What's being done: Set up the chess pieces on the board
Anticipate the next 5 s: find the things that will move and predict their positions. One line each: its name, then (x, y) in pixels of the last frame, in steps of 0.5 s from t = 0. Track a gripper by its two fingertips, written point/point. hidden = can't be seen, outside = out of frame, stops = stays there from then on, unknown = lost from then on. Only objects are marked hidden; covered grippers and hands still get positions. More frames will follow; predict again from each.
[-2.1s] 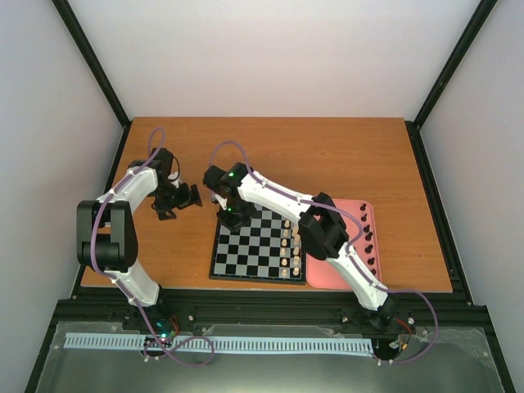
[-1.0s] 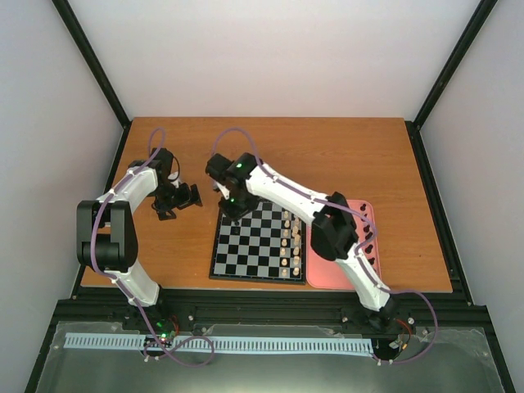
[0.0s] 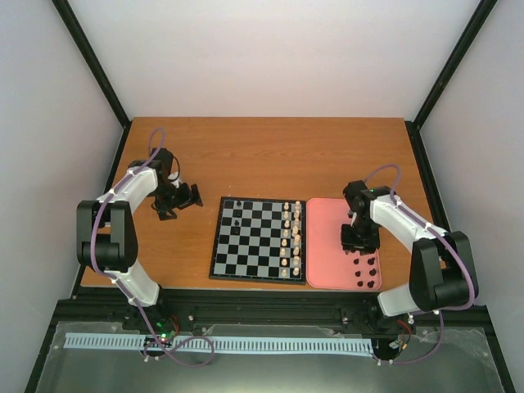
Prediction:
black pawn: (353, 250) (353, 250) (353, 250) hidden hidden hidden (234, 240) (234, 241) (234, 242) (234, 242) hidden
robot's right gripper: (347, 252)/(360, 254) (349, 247)/(357, 248) (353, 249)/(355, 249) (305, 207)/(306, 207) (240, 228)/(241, 227) (235, 239)/(236, 238) (233, 240)/(234, 239) (232, 242)/(236, 239) (233, 237)/(241, 232) (232, 234)/(240, 228) (232, 247)/(239, 241)

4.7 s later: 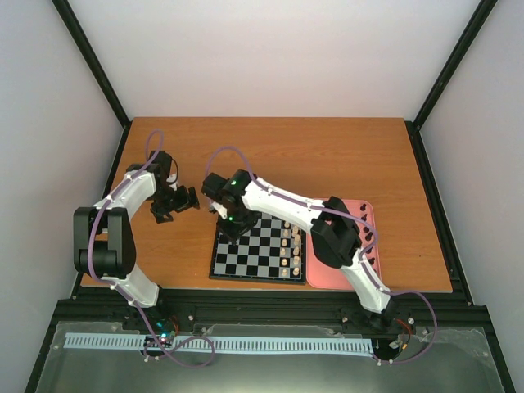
black pawn: hidden hidden hidden hidden hidden (356, 261) (356, 261) (356, 261) (356, 261) (356, 261) (342, 240)
robot's right gripper: (231, 241)/(239, 235) (233, 247)/(241, 241) (234, 245)/(242, 238) (235, 244)/(243, 236) (234, 244)/(243, 236) (249, 219)/(262, 211) (347, 249)/(360, 250) (351, 256)/(361, 257) (351, 258)/(360, 260) (354, 260)/(358, 261) (351, 250)/(352, 250)

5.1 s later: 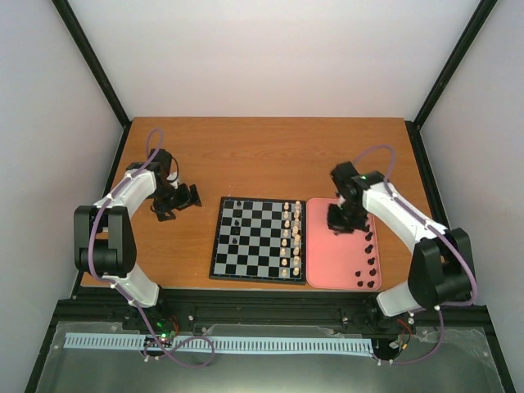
black pawn: (337, 233) hidden hidden hidden (232, 250) stops
robot's right gripper: (337, 232)/(338, 233) (251, 222)/(252, 222) (229, 249)/(230, 249) (233, 252)/(234, 251) (233, 250)/(235, 249) (233, 249)/(234, 248) (234, 250)/(235, 249) (232, 248)/(234, 247) (231, 249)/(235, 246) (229, 251)/(235, 246) (228, 240)/(239, 232)

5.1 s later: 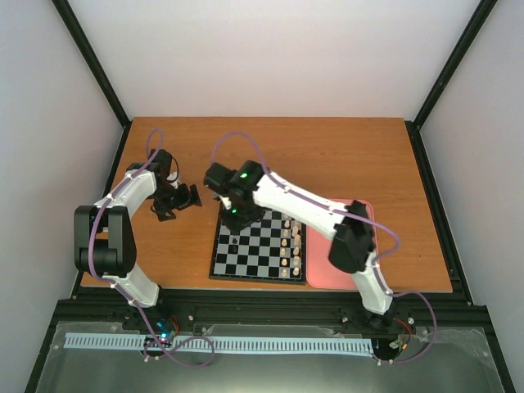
black pawn: hidden (358, 273) (358, 273) (357, 272) (355, 269) (348, 243) hidden hidden hidden (231, 259) (231, 259)
robot's right gripper: (233, 232)/(245, 223) (340, 248)/(355, 251) (349, 269)/(363, 275) (352, 268)/(360, 271) (355, 269)/(357, 270) (324, 224)/(325, 224) (252, 231)/(253, 231) (232, 262)/(234, 261) stops

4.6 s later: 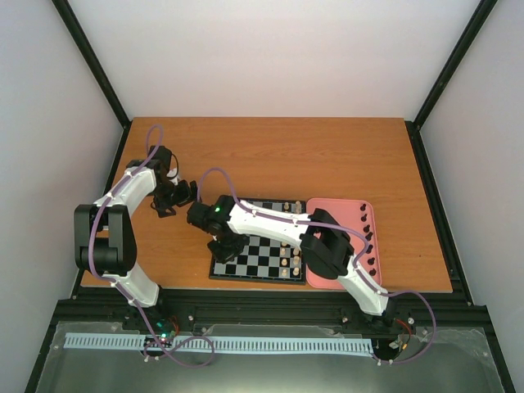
robot's right gripper: (230, 258)/(231, 257) (231, 259)/(232, 258) (228, 257)/(232, 254) (225, 254)/(239, 245) (321, 256)/(338, 257) (349, 271)/(363, 280) (353, 273)/(363, 280) (353, 274)/(363, 281) (355, 275)/(364, 281) (352, 277)/(360, 282) (350, 271)/(356, 275)

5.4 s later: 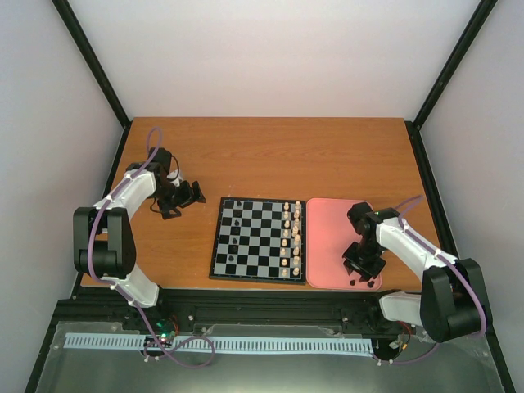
black pawn: (353, 282) (353, 282) (351, 281) (337, 252) hidden hidden hidden hidden (231, 269) stops
robot's right gripper: (351, 273)/(360, 280) (351, 279)/(360, 285) (350, 279)/(354, 282) (343, 257)/(344, 258) (248, 230)/(249, 229) (228, 268)/(229, 267) (228, 273)/(229, 272) (231, 272)/(232, 271) (229, 269)/(230, 268) (229, 270)/(233, 267) (224, 270)/(233, 264)

